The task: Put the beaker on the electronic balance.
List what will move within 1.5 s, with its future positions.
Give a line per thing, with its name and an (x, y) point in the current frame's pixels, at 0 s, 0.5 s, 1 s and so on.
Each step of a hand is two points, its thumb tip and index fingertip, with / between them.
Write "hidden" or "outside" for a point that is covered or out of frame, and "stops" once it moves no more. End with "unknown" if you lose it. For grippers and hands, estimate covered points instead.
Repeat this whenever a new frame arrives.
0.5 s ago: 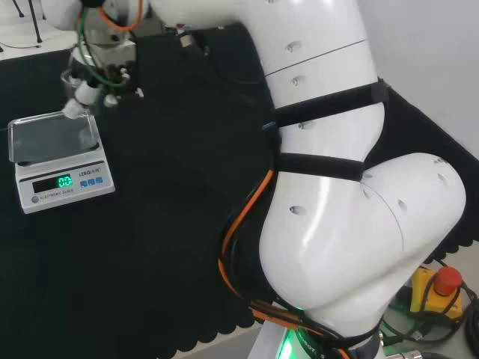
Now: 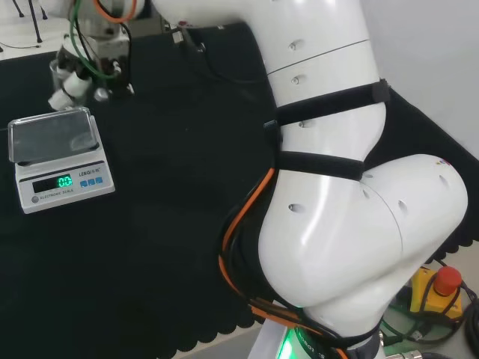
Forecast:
clear glass beaker: (70, 84) (73, 121) (65, 125) (64, 125)
white robot hand: (55, 103)/(57, 67) (59, 138)/(55, 91) (50, 142)/(46, 97) (50, 142)/(42, 95)

